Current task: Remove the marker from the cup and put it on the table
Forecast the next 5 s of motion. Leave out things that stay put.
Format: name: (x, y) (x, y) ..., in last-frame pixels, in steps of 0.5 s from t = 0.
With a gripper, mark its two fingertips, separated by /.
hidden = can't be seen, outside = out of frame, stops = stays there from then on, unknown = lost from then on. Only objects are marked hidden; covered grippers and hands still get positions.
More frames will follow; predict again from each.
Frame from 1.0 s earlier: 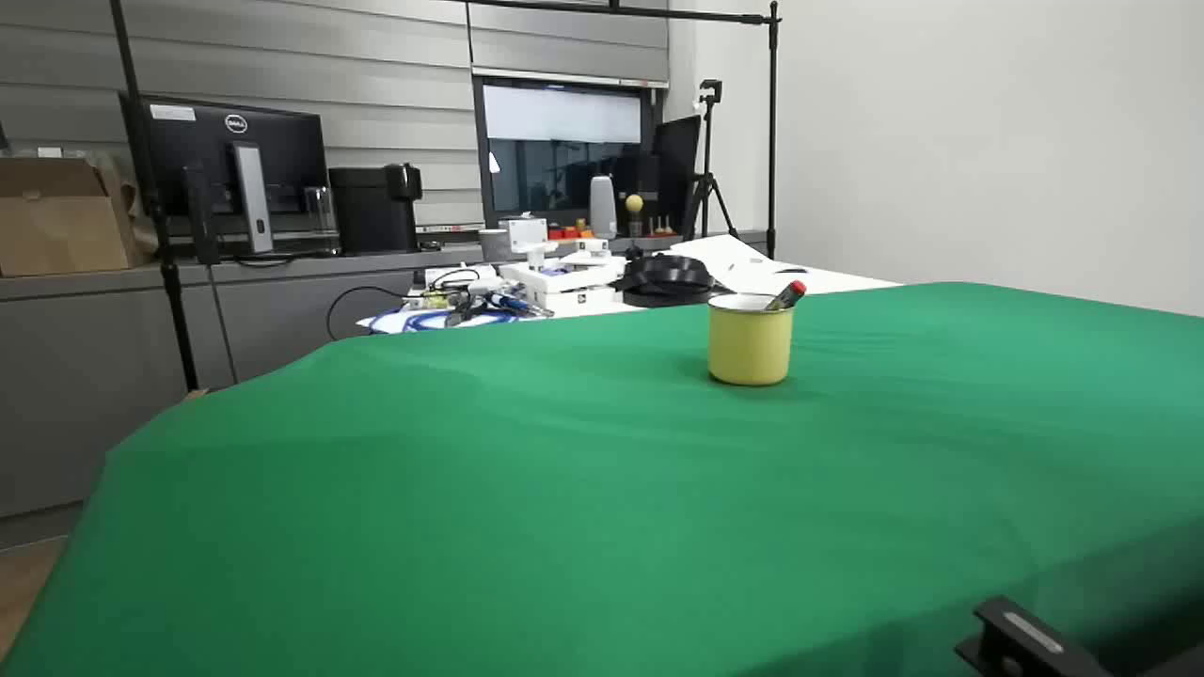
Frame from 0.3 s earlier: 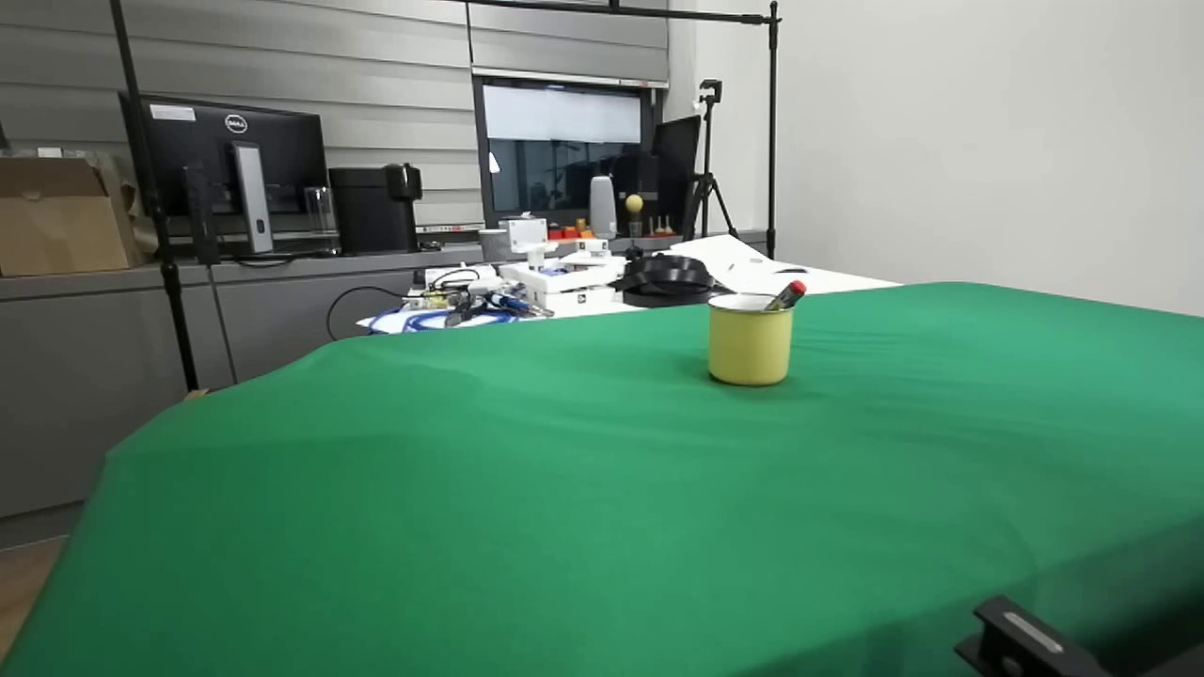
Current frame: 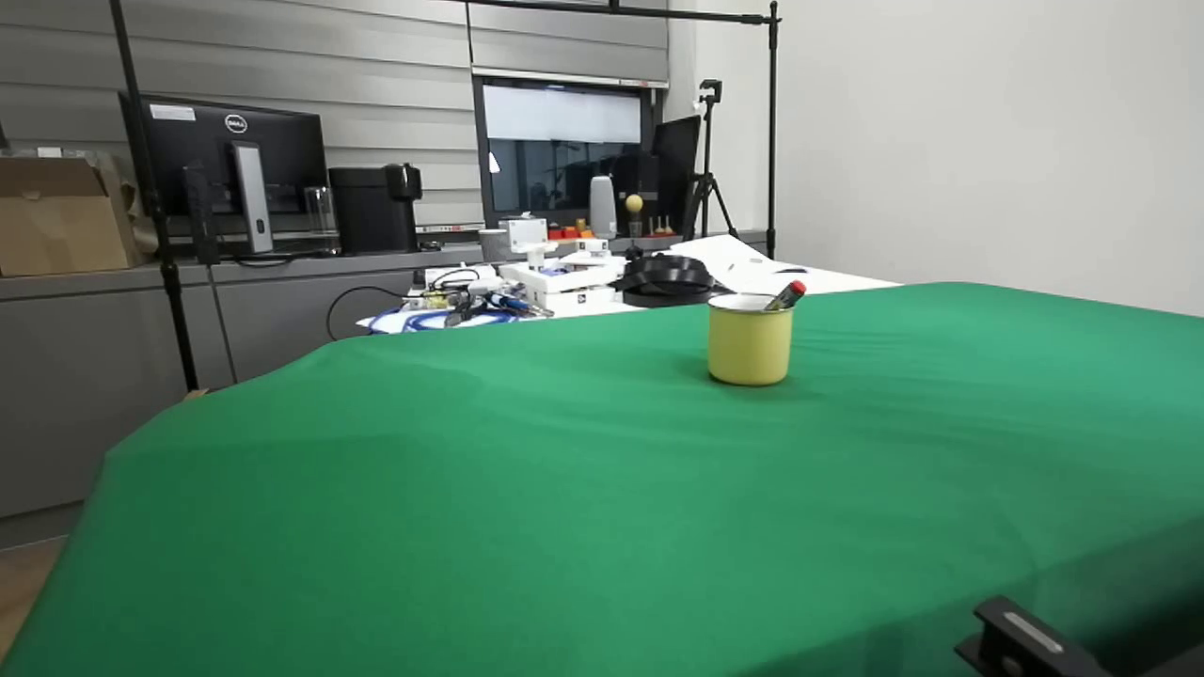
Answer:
marker with red ends: (762, 325) (762, 325) (762, 325) (762, 325) (762, 325) (762, 325) (762, 325) (762, 325) (763, 325) (778, 270) (802, 231)
gripper: outside (1114, 87)/(1092, 74) (972, 136)/(963, 125) (914, 164)/(907, 158) (908, 166)/(901, 161) (848, 207)/(839, 207) (830, 257)/(811, 265) (817, 287)/(800, 296) (808, 301)/(801, 304) (819, 257)/(811, 255) (860, 157)/(852, 154)

